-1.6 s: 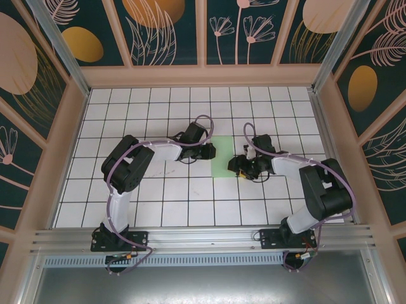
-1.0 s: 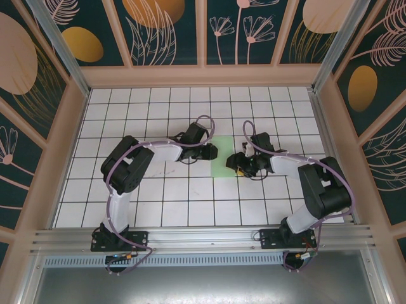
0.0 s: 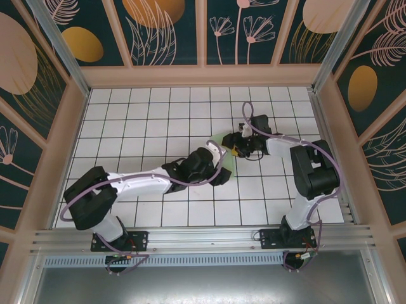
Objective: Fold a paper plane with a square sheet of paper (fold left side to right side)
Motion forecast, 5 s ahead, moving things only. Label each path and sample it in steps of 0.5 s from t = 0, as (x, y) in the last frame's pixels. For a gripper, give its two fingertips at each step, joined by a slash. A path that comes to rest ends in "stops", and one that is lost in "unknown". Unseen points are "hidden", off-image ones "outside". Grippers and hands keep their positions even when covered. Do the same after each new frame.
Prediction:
robot's left gripper: (218, 163)/(229, 171) (227, 166)/(239, 176) (224, 165)/(237, 175) (229, 168)/(232, 171) (232, 169)/(232, 169) (225, 162)/(226, 162) (225, 160)/(226, 160) (221, 162)/(222, 162) (216, 159)/(216, 159) stops
robot's right gripper: (221, 144)/(228, 150) (221, 144)/(228, 150) (221, 144)/(228, 150) (222, 145)/(229, 150) (225, 139)/(233, 145) (243, 149)/(245, 151) (234, 172)/(234, 172) stops

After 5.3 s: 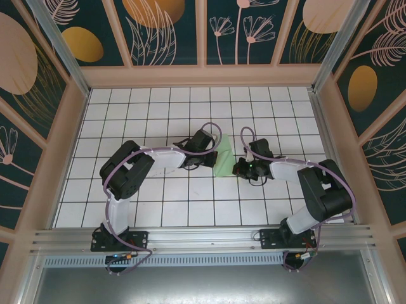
robot's left gripper: (213, 159)/(214, 159) (213, 159)/(214, 159) (214, 159)/(214, 159) (214, 159)/(214, 159) (215, 158)/(215, 159) (214, 158)/(216, 158) (216, 156)/(220, 157) (222, 169)/(225, 169) (220, 173)/(223, 173) stops
robot's right gripper: (234, 172)/(234, 172) (234, 172)/(234, 172) (232, 160)/(232, 160) (221, 155)/(221, 155) (223, 157)/(224, 158) (224, 158)/(225, 158) (225, 158)/(225, 158) (224, 158)/(225, 158) (224, 158)/(225, 158) (224, 158)/(225, 158) (224, 162)/(224, 162)

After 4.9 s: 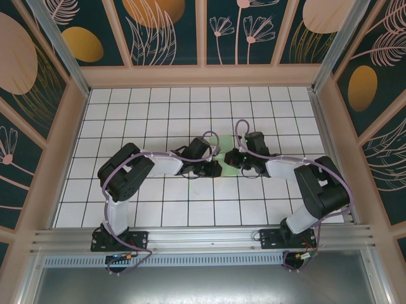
robot's left gripper: (220, 173)/(221, 173) (220, 173)/(221, 173) (220, 173)/(221, 173) (220, 173)/(221, 173) (221, 173)/(221, 173) (221, 173)/(221, 173) (223, 167)/(224, 167) (222, 170)/(223, 170) (220, 173)/(221, 173) (215, 177)/(215, 177) (204, 161)/(209, 161)
robot's right gripper: (224, 158)/(225, 159) (222, 164)/(222, 164) (224, 162)/(224, 162) (231, 155)/(231, 155) (239, 146)/(239, 146) (227, 155)/(227, 155) (226, 158)/(226, 158) (226, 158)/(226, 158) (226, 158)/(226, 158) (226, 158)/(226, 158) (225, 151)/(229, 153)

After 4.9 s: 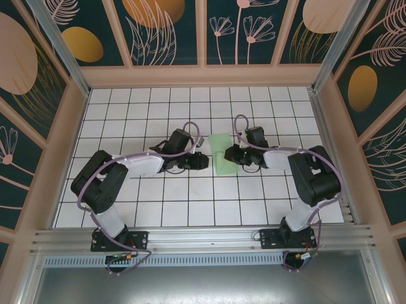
light green paper sheet: (223, 154) (223, 154) (223, 154) (223, 154) (222, 153) (224, 138) (221, 117) (211, 116) (209, 119) (205, 127) (189, 155)
robot's left gripper: (206, 164)/(209, 164) (212, 157)/(218, 156) (218, 154)/(219, 154) (213, 154)/(214, 154) (212, 154)/(212, 153) (193, 136)/(206, 135) (201, 125)/(207, 126) (206, 125)/(208, 128) (206, 126)/(206, 126) (202, 135)/(202, 135) (185, 159)/(185, 159)
robot's right gripper: (225, 156)/(227, 157) (235, 151)/(244, 154) (235, 153)/(246, 157) (228, 157)/(237, 162) (221, 155)/(225, 157) (229, 137)/(229, 138) (228, 120)/(228, 119) (216, 123)/(216, 123) (216, 122)/(216, 122) (234, 121)/(244, 122) (260, 130)/(276, 135)

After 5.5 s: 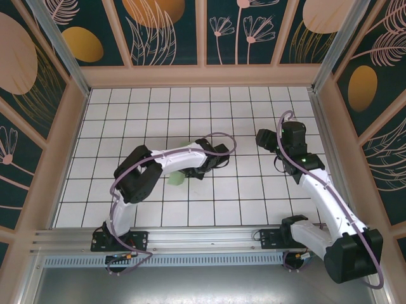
light green paper sheet: (183, 163) (201, 160) stops
robot's left gripper: (184, 170)/(184, 170) (202, 165)/(209, 168) (196, 146)/(211, 147) (173, 153)/(186, 149) (170, 148)/(183, 143) (173, 156)/(183, 152) (180, 161)/(189, 157) (185, 169)/(195, 164) (187, 167)/(198, 163) stops
robot's right gripper: (261, 134)/(277, 139) (258, 141)/(273, 145) (239, 149)/(255, 154) (209, 142)/(226, 146) (196, 142)/(213, 144) (199, 141)/(213, 141) (200, 144)/(208, 145) (204, 145)/(208, 145) stops

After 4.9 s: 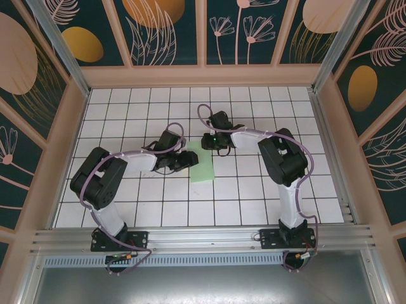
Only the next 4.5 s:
robot's left gripper: (189, 165)/(197, 162) (192, 164)/(196, 162) (194, 163)/(194, 163) (196, 162)/(197, 162) (197, 162)/(197, 162) (194, 164)/(197, 163) (187, 149)/(191, 148) (201, 147)/(203, 146) (201, 151)/(203, 150) (202, 150)/(203, 150)
robot's right gripper: (204, 145)/(208, 145) (204, 145)/(208, 145) (205, 146)/(218, 145) (201, 182)/(216, 171) (196, 184)/(209, 172) (200, 175)/(201, 175) (200, 175)/(201, 174) (198, 174)/(199, 174) (205, 169)/(206, 169) (209, 164)/(210, 164)

